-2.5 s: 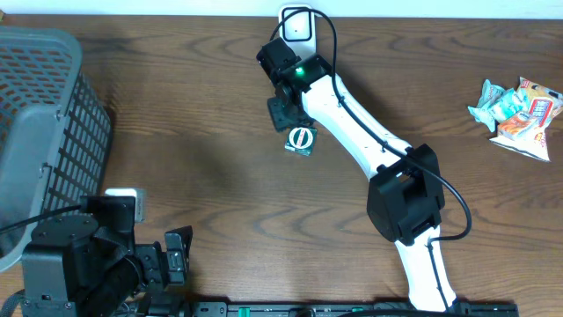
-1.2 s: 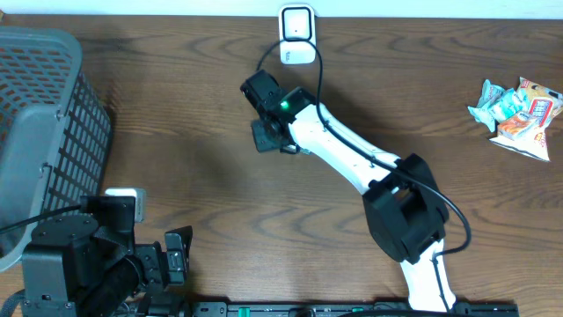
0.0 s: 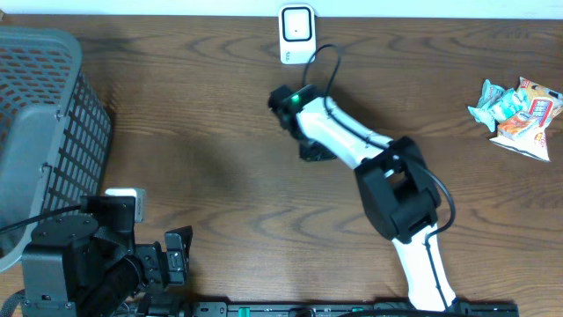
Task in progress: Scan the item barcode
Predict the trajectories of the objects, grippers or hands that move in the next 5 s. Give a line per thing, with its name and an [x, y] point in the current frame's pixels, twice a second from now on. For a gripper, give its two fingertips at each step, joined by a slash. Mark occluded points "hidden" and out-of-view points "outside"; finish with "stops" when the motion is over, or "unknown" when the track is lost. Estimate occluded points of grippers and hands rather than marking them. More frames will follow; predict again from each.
right gripper: [304, 159]/[338, 153] [308, 156]/[336, 143] [311, 152]/[334, 132] [315, 148]/[332, 122] [316, 148]/[331, 123] [317, 147]/[331, 124] [318, 147]/[331, 125] [318, 148]/[330, 126] stops

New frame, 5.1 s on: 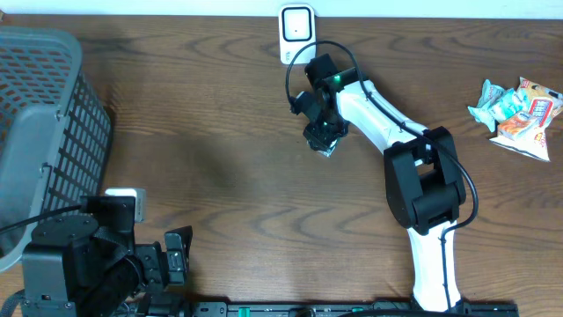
small dark green box with white ring logo: [324, 141] [303, 146] [303, 122] [308, 93] [308, 84] [308, 81] [305, 80] [301, 81] [302, 87] [305, 97] [333, 119]
right gripper: [316, 147]/[331, 130] [293, 150]/[307, 137] [297, 122]/[302, 112] [305, 90]/[304, 83] [305, 80]/[304, 75] [304, 77]/[303, 72] [301, 76]/[300, 71] [297, 76]/[296, 71] [297, 82]/[296, 77] [299, 94]/[298, 88] [322, 116]/[338, 115]

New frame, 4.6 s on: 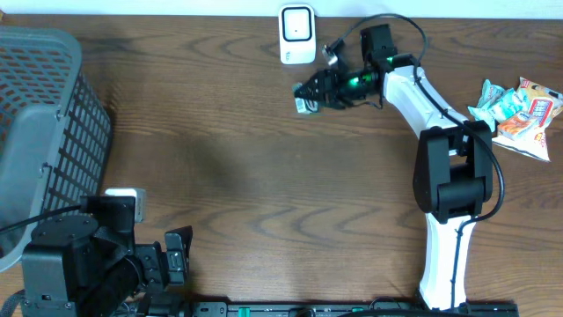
small dark green box with white ring logo: [306, 99] [340, 124] [331, 132] [326, 137] [326, 137] [326, 138] [323, 139] stops
right gripper: [299, 96]/[298, 90] [328, 121]/[348, 122] [307, 140]/[341, 132] [301, 138]/[347, 129] [320, 122]/[363, 122] [328, 134]/[355, 135] [322, 139]/[342, 140] [325, 142]/[347, 146] [320, 138]/[350, 155] [309, 129]/[336, 158] [306, 126]/[328, 158]

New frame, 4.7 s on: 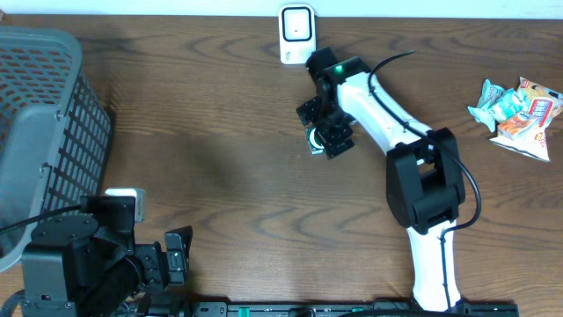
small dark green box with white ring logo: [321, 139] [321, 139] [321, 139] [321, 140] [323, 144] [324, 144] [323, 137] [320, 119] [317, 100] hidden hidden
right gripper: [304, 126]/[328, 158] [306, 126]/[327, 158] [308, 126]/[326, 157] [310, 129]/[327, 156] [311, 133]/[331, 154] [311, 134]/[334, 151] [310, 129]/[334, 144] [307, 114]/[332, 126] [304, 97]/[329, 105] [294, 60]/[318, 63] [287, 32]/[312, 32]

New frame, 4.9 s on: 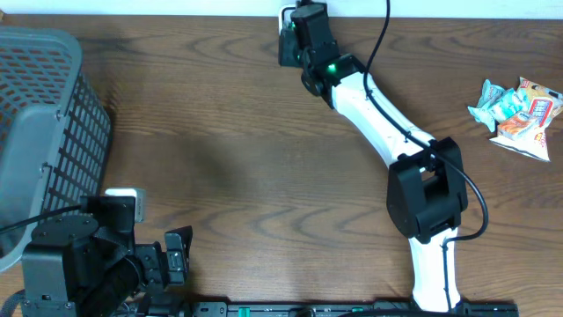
small dark green box with white ring logo: hidden hidden [301, 12] [303, 19] [358, 19] [459, 53] hidden [511, 114] stops
right gripper: [287, 35]/[312, 35] [287, 19]/[312, 19] [289, 11]/[313, 11] [292, 17]/[316, 17] [347, 19]/[371, 18] [451, 48]/[474, 55] [509, 77]/[530, 88] [496, 78]/[541, 99] [465, 113]/[528, 136] [433, 147]/[516, 173] [408, 178]/[508, 206]

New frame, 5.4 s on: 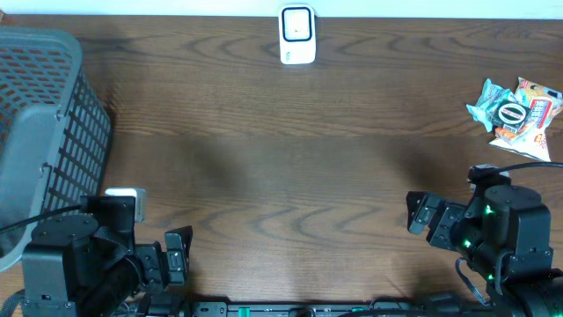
right gripper: [409, 195]/[515, 218] [406, 198]/[511, 222] [410, 199]/[500, 222] [416, 196]/[482, 214] [412, 183]/[462, 189] [408, 179]/[459, 181] [404, 176]/[457, 173] [400, 180]/[454, 175] stops

